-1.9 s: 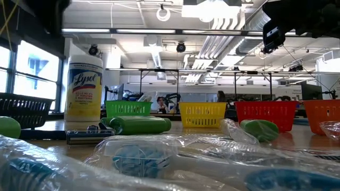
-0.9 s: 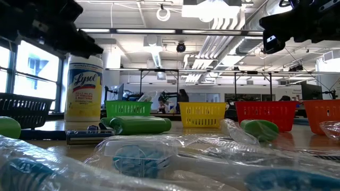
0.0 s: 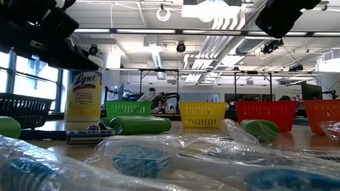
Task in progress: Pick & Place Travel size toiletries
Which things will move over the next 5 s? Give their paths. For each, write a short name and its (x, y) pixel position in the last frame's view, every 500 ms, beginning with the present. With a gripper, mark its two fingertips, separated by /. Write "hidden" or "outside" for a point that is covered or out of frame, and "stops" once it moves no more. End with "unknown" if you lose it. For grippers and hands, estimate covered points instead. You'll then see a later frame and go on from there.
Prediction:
black comb: (287, 152) (287, 152) (287, 152) (287, 152) (277, 125) (262, 52) (269, 20) (280, 59) (274, 89) hidden hidden
clear plastic packet: (237, 132) (237, 132) (237, 132) (237, 132) (231, 131) (224, 130) stops
robot's right gripper: (260, 23)/(260, 24) (311, 42)/(275, 71) outside/(316, 147) outside/(318, 170) outside/(315, 164) (278, 27)/(266, 39) (275, 17)/(278, 23) (282, 59)/(287, 60) (275, 91)/(279, 89) (274, 104)/(277, 102) (267, 91)/(273, 91)

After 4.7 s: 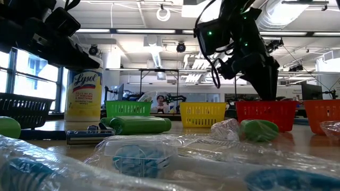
robot's left gripper: (101, 60)/(101, 60) (102, 60)/(102, 60) (103, 61)/(103, 61) (104, 62)/(104, 62) (105, 58)/(105, 58) (106, 58)/(106, 58) (113, 59)/(113, 59) (203, 43)/(201, 41) (323, 54)/(323, 58) outside outside
robot's right gripper: (272, 104)/(276, 102) (243, 56)/(250, 60) outside outside (269, 1)/(269, 2) (265, 3)/(265, 4) outside outside outside stops

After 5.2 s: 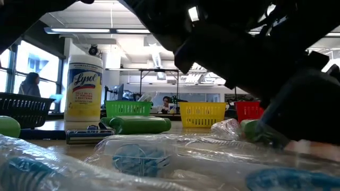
dark round item in plastic wrap: hidden (328, 118) (297, 53) hidden hidden (204, 1) (204, 2) (206, 4) (207, 6) (226, 13) (275, 24)
robot's left gripper: outside outside outside outside outside outside outside outside outside (89, 19)/(89, 19) (89, 40)/(89, 40)
robot's right gripper: outside outside (266, 2)/(266, 2) (258, 8)/(258, 9) outside outside outside outside outside (214, 1)/(214, 2) (267, 13)/(266, 14)

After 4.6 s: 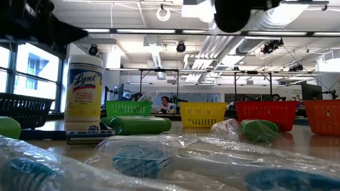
dark round item in plastic wrap: (232, 15) (286, 26) (328, 54) (329, 72) (329, 90) (329, 105) (330, 107) (330, 116) stops
robot's left gripper: (89, 30)/(89, 30) (89, 42)/(89, 41) stops
robot's right gripper: (227, 3)/(227, 4) (281, 25)/(279, 26) (336, 62)/(332, 62) outside/(337, 90) outside/(336, 97) outside/(328, 86) (317, 77)/(315, 76) (337, 104)/(337, 103) (307, 92)/(307, 92) outside outside

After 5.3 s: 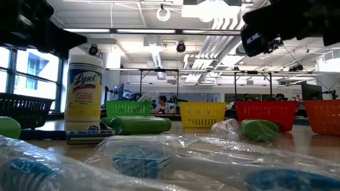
green travel bottle: (140, 125) (140, 125) (140, 125) (140, 125) (138, 124) (138, 121) (142, 45) (111, 34) (97, 27) (150, 42) (189, 72)
robot's left gripper: (87, 37)/(87, 37) (97, 44)/(97, 44) (143, 79)/(143, 75) (155, 108)/(161, 110) (145, 123)/(151, 126) (149, 123)/(151, 125) (154, 43)/(154, 41) (105, 11)/(104, 6) (110, 20)/(110, 14) (162, 39)/(164, 35) (202, 70)/(206, 67)
robot's right gripper: (245, 15)/(245, 15) (249, 22)/(249, 23) (243, 29)/(243, 29) (244, 31)/(244, 31) (244, 31)/(244, 31) (244, 31)/(244, 31) (253, 7)/(253, 7) outside stops

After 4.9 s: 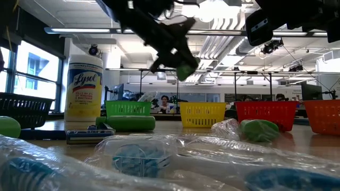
green travel bottle: (188, 68) (193, 86) (199, 103) (203, 117) stops
green oval bottle: (259, 131) (259, 131) (259, 131) (259, 131) (259, 131) (259, 131) (259, 131) (259, 131) (259, 131) (269, 131) (285, 131)
robot's left gripper: (195, 65)/(199, 61) (207, 94)/(212, 91) (206, 95)/(218, 86) (171, 45)/(177, 36) (117, 25)/(116, 24) (111, 39)/(111, 39) (110, 45)/(110, 45) stops
robot's right gripper: outside outside outside outside (255, 2)/(255, 3) (237, 24)/(236, 24) (211, 57)/(211, 57) (211, 79)/(208, 84) (226, 99)/(225, 100) (250, 127)/(250, 127) (243, 121)/(243, 124)

